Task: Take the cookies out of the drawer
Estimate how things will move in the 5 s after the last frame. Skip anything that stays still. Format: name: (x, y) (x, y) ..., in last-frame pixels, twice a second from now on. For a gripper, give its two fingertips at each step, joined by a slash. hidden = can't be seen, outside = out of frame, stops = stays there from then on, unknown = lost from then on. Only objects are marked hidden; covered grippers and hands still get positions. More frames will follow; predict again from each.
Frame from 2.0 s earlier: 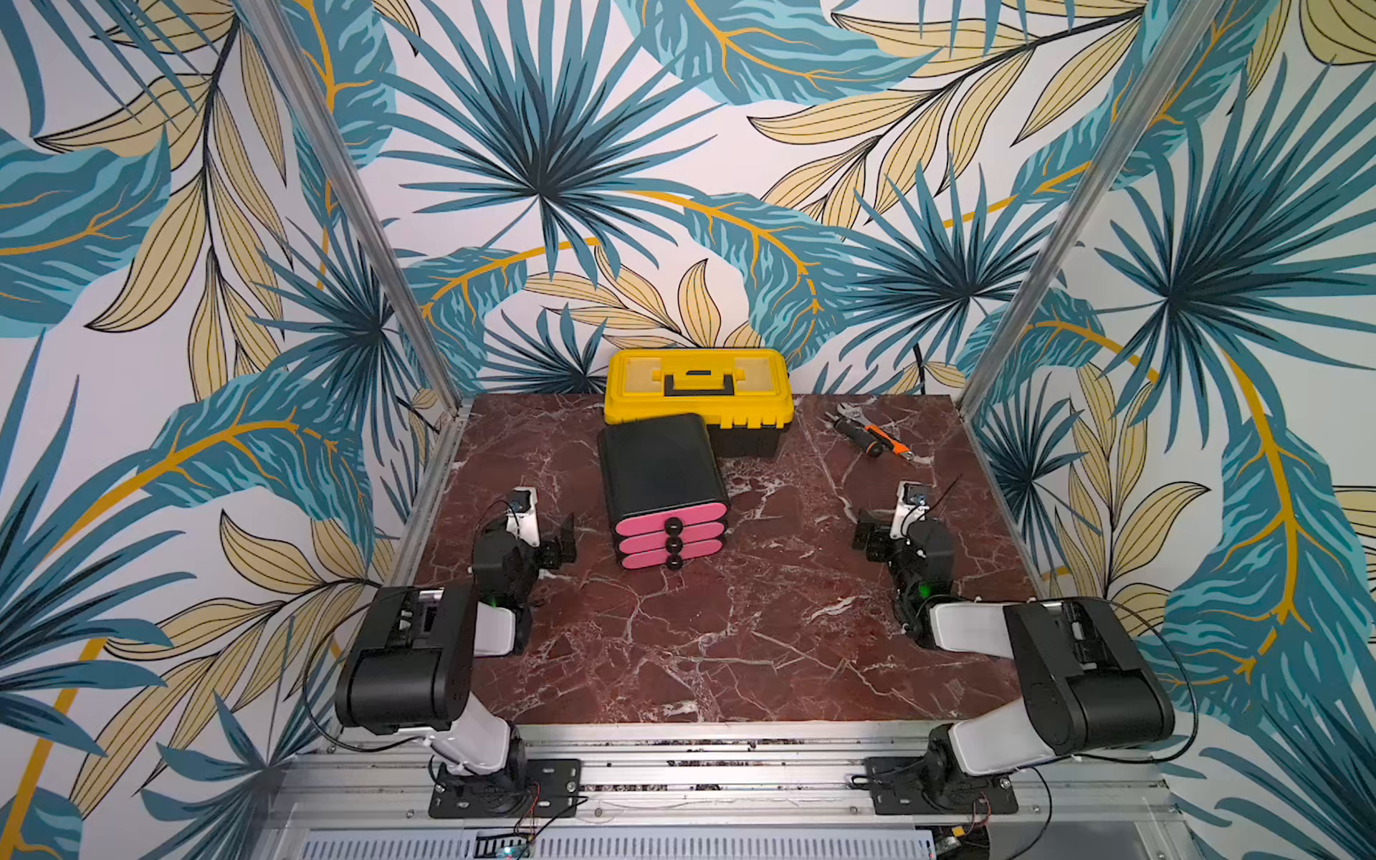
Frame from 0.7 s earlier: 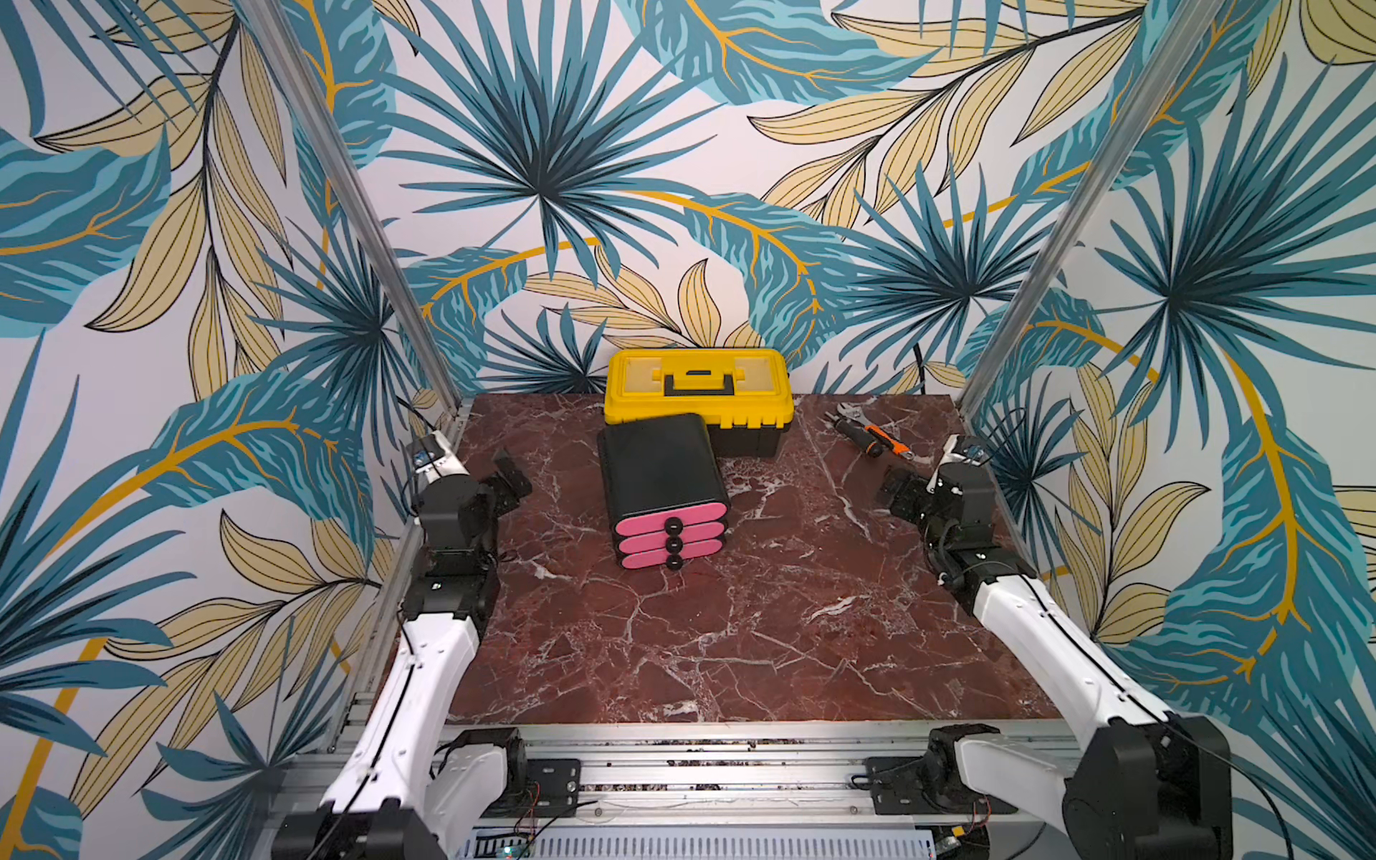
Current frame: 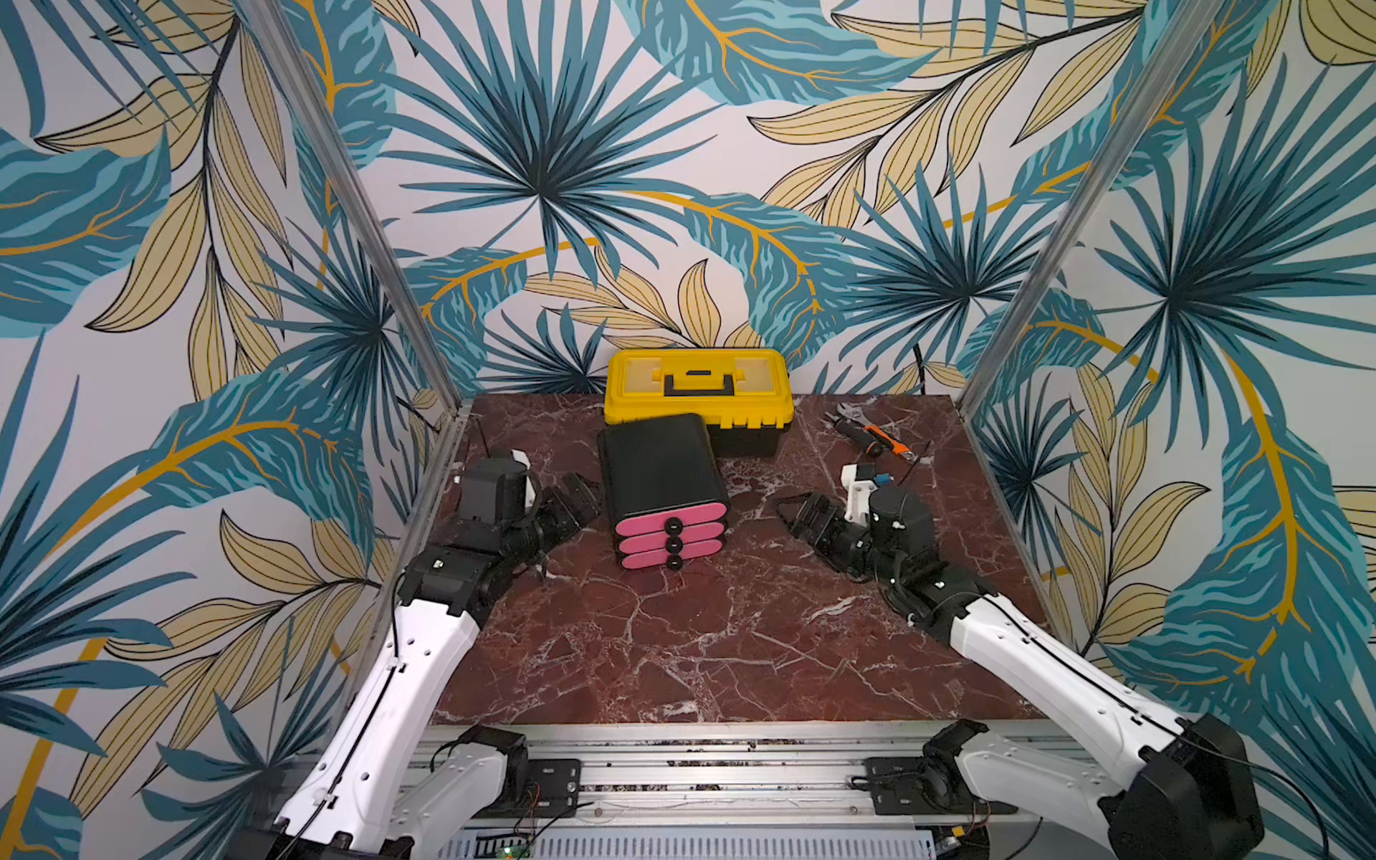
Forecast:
pink drawer with black knob: (664, 482) (664, 482) (664, 482) (664, 482) (664, 482) (670, 504) (687, 535) (694, 554) stops
black cookie packet with white text: hidden hidden hidden hidden hidden (675, 516) (691, 546) (700, 570) stops
black cookie packet with white text: hidden hidden hidden hidden hidden (645, 520) (661, 552) (668, 579) stops
black packet with cookie picture: hidden hidden hidden hidden hidden (707, 512) (725, 536) (733, 564) (733, 567) hidden hidden
left gripper: (574, 477)/(598, 512) (604, 482)/(617, 512) (621, 477)/(632, 510) (626, 477)/(635, 510) (628, 477)/(636, 510) (632, 477)/(640, 506) (630, 471)/(639, 501) (630, 471)/(639, 501) (612, 480)/(626, 510) (598, 535)/(611, 563) (602, 537)/(615, 563)
right gripper: (793, 497)/(776, 514) (727, 507)/(716, 525) (701, 516)/(699, 535) (686, 518)/(685, 535) (672, 518)/(676, 533) (679, 542)/(683, 553) (706, 578)/(710, 589) (711, 601)/(716, 613) (724, 559)/(728, 592) (692, 559)/(703, 593) (690, 561)/(701, 593)

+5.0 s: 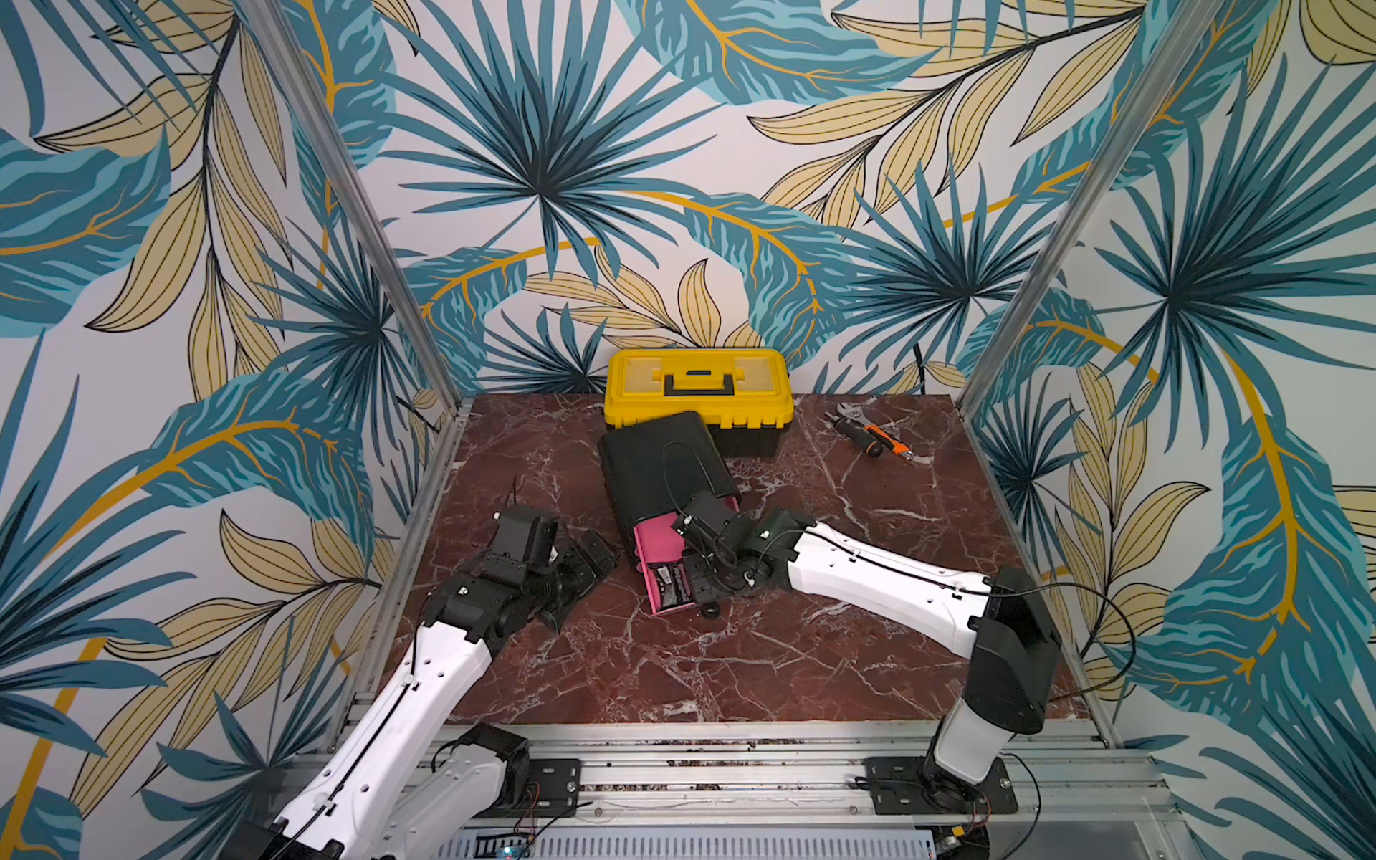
black cookie packet with white text: (701, 572) (701, 572) (701, 572) (705, 565) (761, 499) (800, 503) (764, 523) (757, 528) (757, 529) hidden hidden
left gripper: (602, 537)/(615, 563) (602, 537)/(615, 563) (604, 533)/(617, 561) (608, 527)/(621, 555) (697, 494)/(707, 535) (755, 492)/(761, 529) (670, 489)/(680, 522) (634, 486)/(647, 518) (611, 484)/(626, 516) (604, 493)/(615, 521) (597, 501)/(604, 526)
right gripper: (690, 561)/(701, 593) (690, 563)/(699, 591) (694, 565)/(701, 585) (712, 557)/(716, 576) (772, 494)/(774, 512) (798, 494)/(800, 510) (767, 507)/(769, 524) (765, 499)/(765, 519) (770, 486)/(768, 510) (723, 521)/(725, 548) (676, 556)/(682, 586)

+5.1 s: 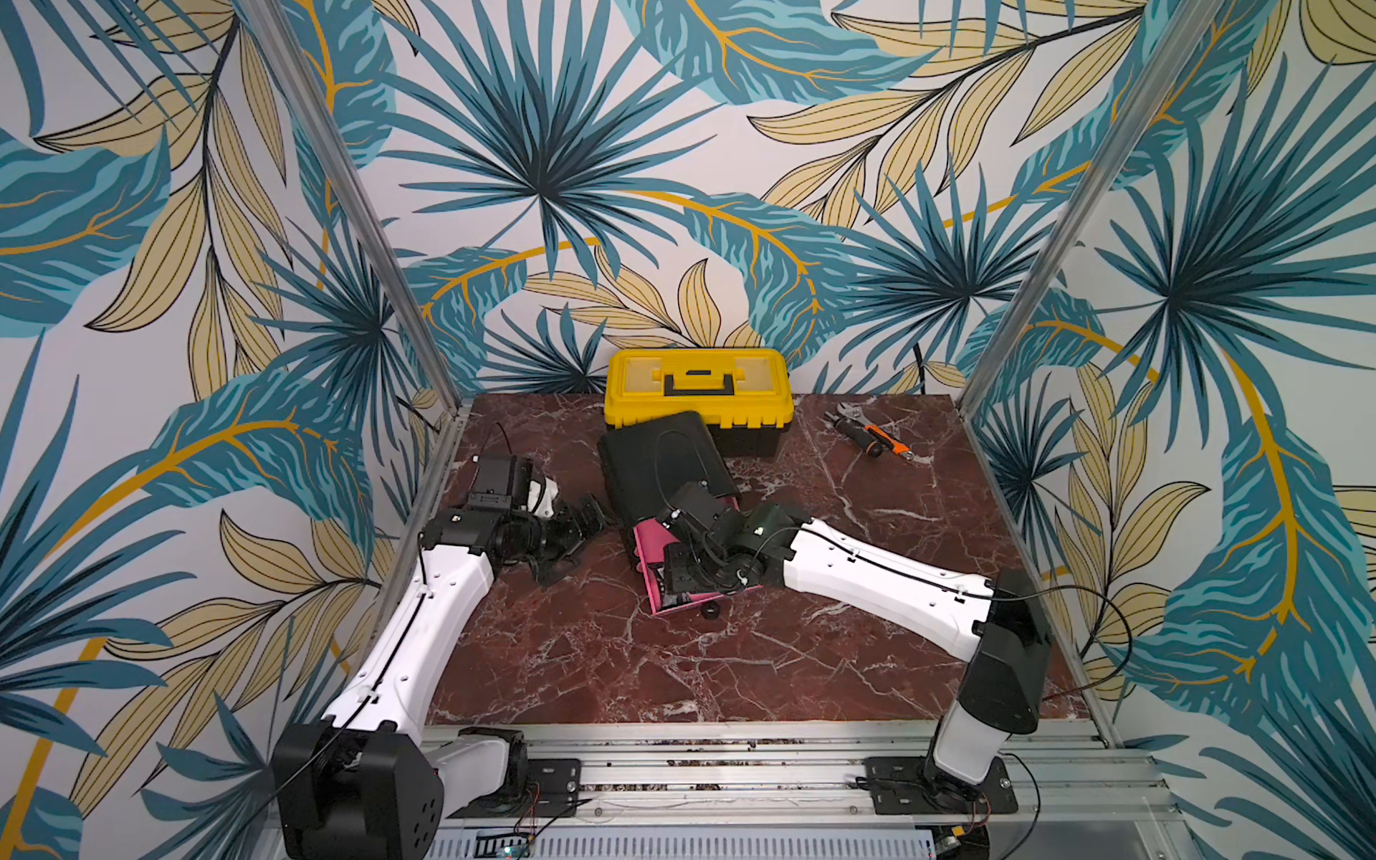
black cookie packet with white text: (669, 583) (673, 578) (677, 573) (682, 568) (746, 516) (813, 510) (803, 522) (786, 528) (783, 535) (783, 535) hidden
left gripper: (596, 503)/(602, 527) (595, 497)/(602, 522) (594, 492)/(602, 517) (593, 486)/(602, 512) (641, 441)/(654, 471) (697, 445)/(703, 475) (676, 446)/(685, 476) (651, 436)/(664, 467) (636, 443)/(648, 472) (611, 454)/(620, 482) (609, 464)/(617, 492)
right gripper: (667, 563)/(673, 593) (669, 563)/(676, 588) (672, 562)/(679, 583) (675, 561)/(682, 578) (750, 510)/(753, 525) (813, 497)/(815, 514) (800, 506)/(803, 522) (784, 510)/(787, 526) (769, 505)/(777, 530) (753, 498)/(760, 529) (729, 504)/(736, 536)

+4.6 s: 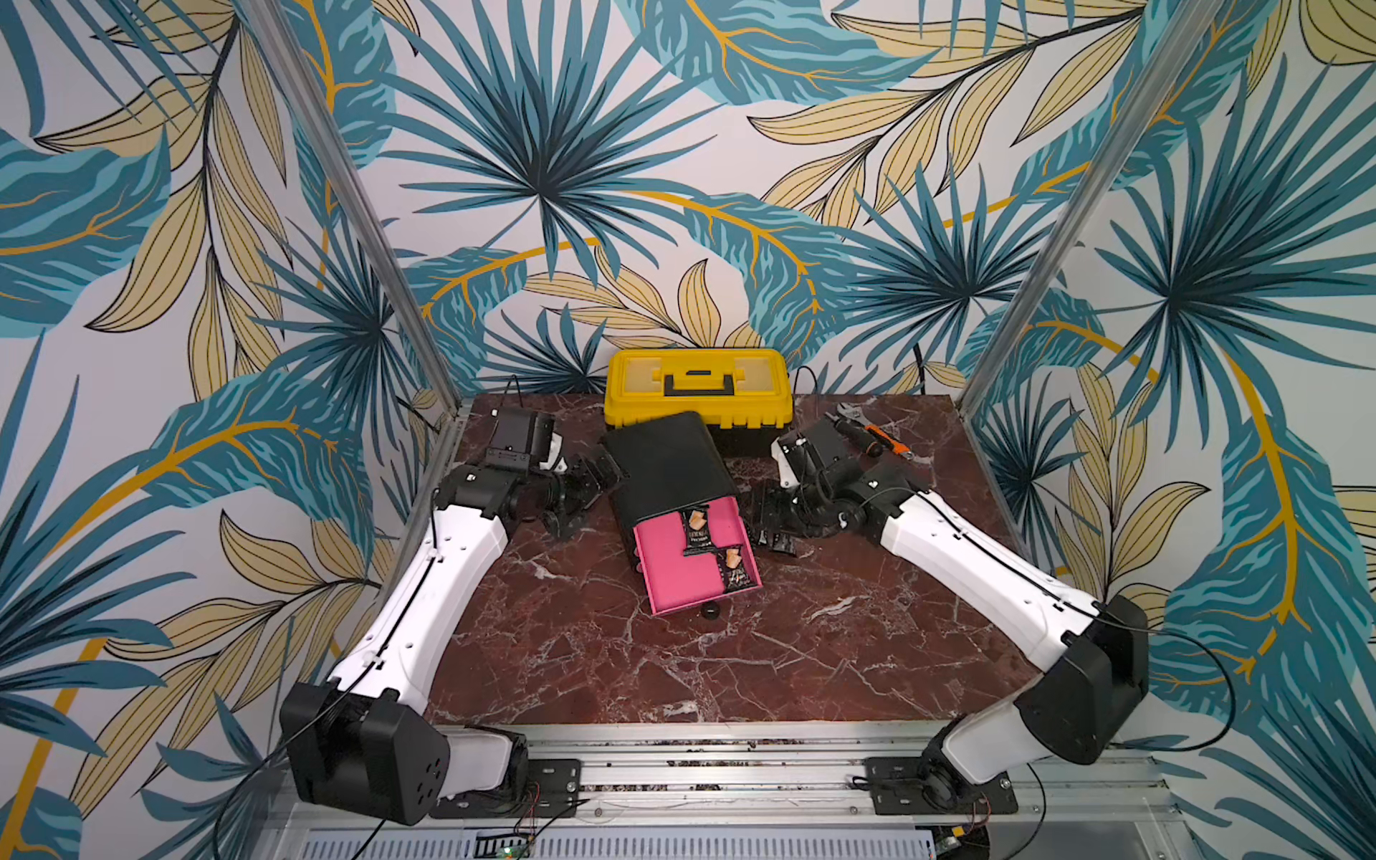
black packet with cookie picture: (694, 529) (694, 529) (694, 529) (691, 534) (682, 553) (703, 550) (756, 535) (808, 520) stops
left gripper: (606, 456)/(615, 484) (610, 467)/(618, 494) (614, 477)/(621, 503) (614, 484)/(618, 510) (608, 490)/(611, 516) (604, 486)/(608, 512) (629, 464)/(636, 491) (654, 443)/(664, 471) (662, 443)/(672, 470) (671, 443)/(679, 469) (647, 474)/(658, 502)
right gripper: (750, 497)/(757, 529) (724, 506)/(730, 538) (698, 516)/(704, 546) (689, 527)/(695, 548) (679, 544)/(686, 563) (703, 540)/(707, 559) (758, 522)/(762, 540) (813, 505)/(817, 520) (811, 508)/(817, 525) (808, 512)/(817, 529) (780, 505)/(787, 531)

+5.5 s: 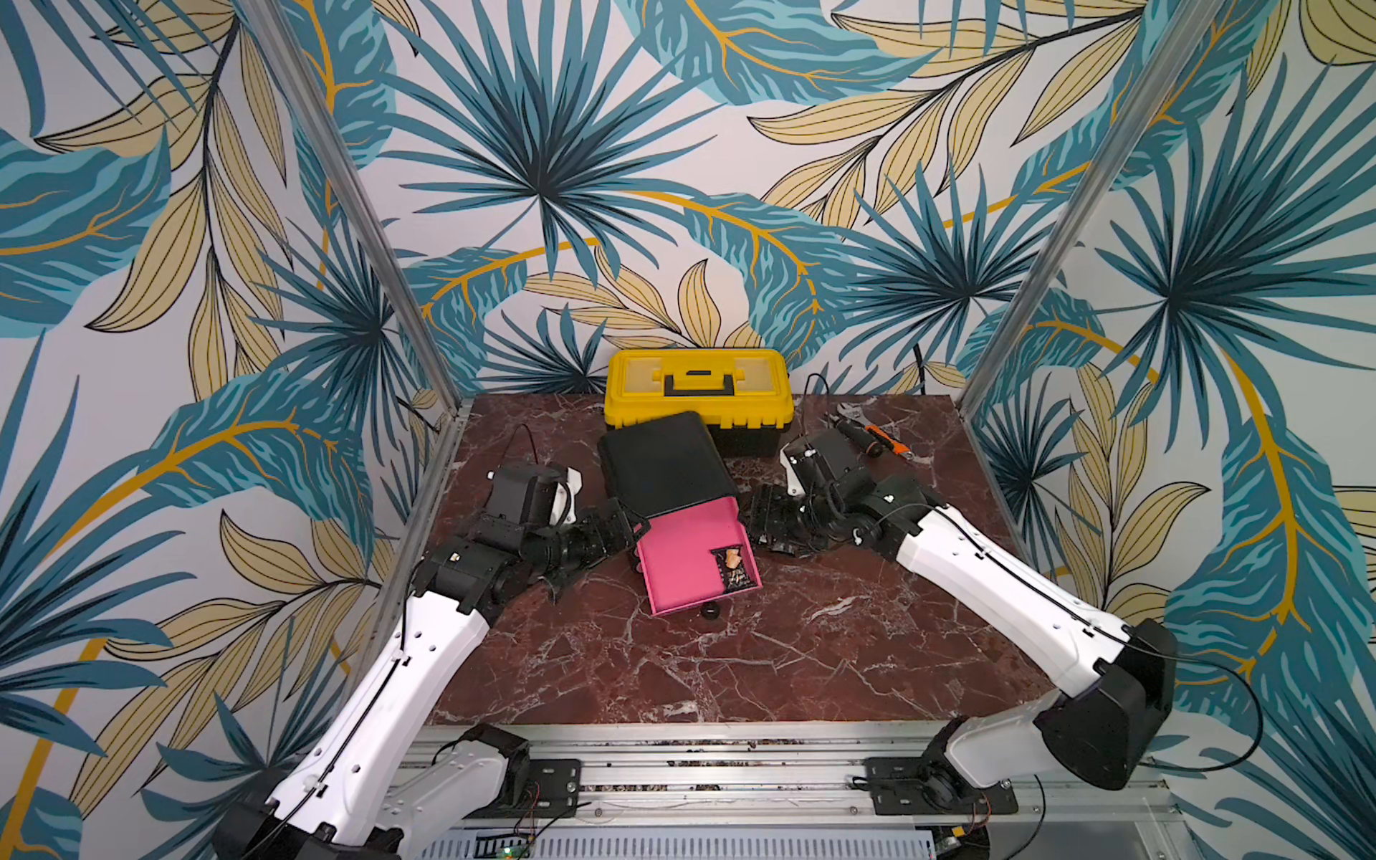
black packet with cookie picture: (733, 568) (733, 568) (733, 568) (731, 568) (725, 571) (719, 573) (712, 567) (734, 542) (823, 506) (849, 521) (842, 530)
left gripper: (621, 507)/(634, 537) (615, 504)/(628, 534) (616, 500)/(627, 530) (613, 496)/(623, 527) (613, 496)/(623, 526) (613, 495)/(623, 525) (612, 476)/(623, 506) (635, 443)/(645, 474) (692, 421)/(704, 456) (667, 395)/(687, 429) (661, 407)/(677, 441)
right gripper: (750, 499)/(755, 533) (719, 540)/(725, 573) (707, 542)/(714, 578) (697, 549)/(706, 583) (692, 554)/(702, 586) (687, 559)/(697, 588) (688, 554)/(697, 579) (725, 530)/(731, 548) (820, 494)/(823, 510) (845, 505)/(849, 520) (837, 513)/(842, 528)

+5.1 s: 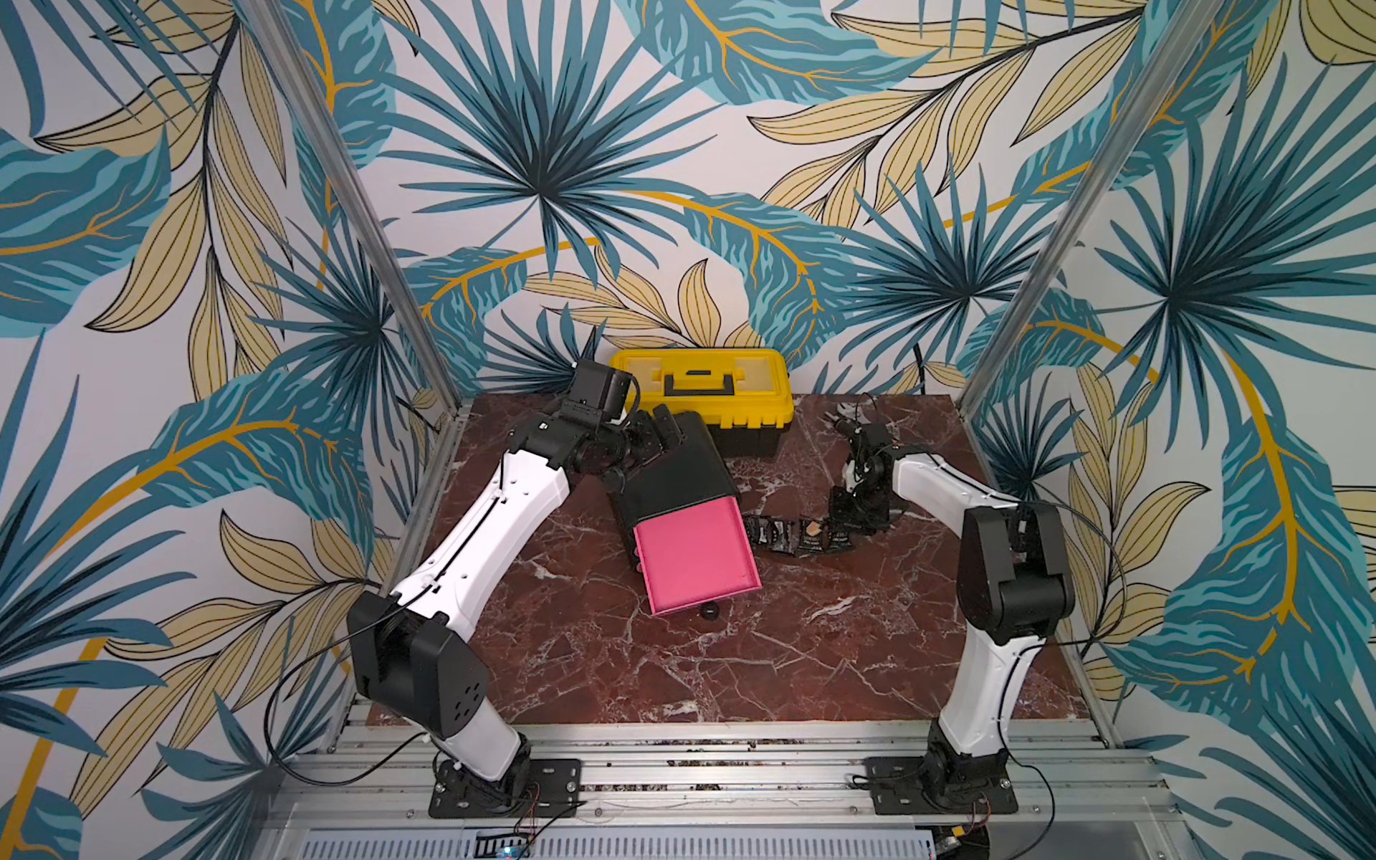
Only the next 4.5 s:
pink drawer with black knob: (694, 555) (694, 555) (694, 555) (694, 555) (694, 554) (694, 553) (689, 539) (678, 508) (673, 492) (672, 489)
left gripper: (660, 408)/(675, 443) (649, 407)/(663, 441) (639, 406)/(651, 439) (629, 424)/(642, 456) (624, 440)/(636, 471) (626, 454)/(636, 483) (629, 468)/(637, 495) stops
right gripper: (836, 514)/(841, 529) (835, 504)/(841, 526) (834, 494)/(841, 522) (813, 535)/(819, 563) (788, 564)/(793, 591) (758, 577)/(761, 600) (730, 570)/(733, 591) (710, 539)/(714, 558) (714, 531)/(717, 551) (722, 537)/(725, 557)

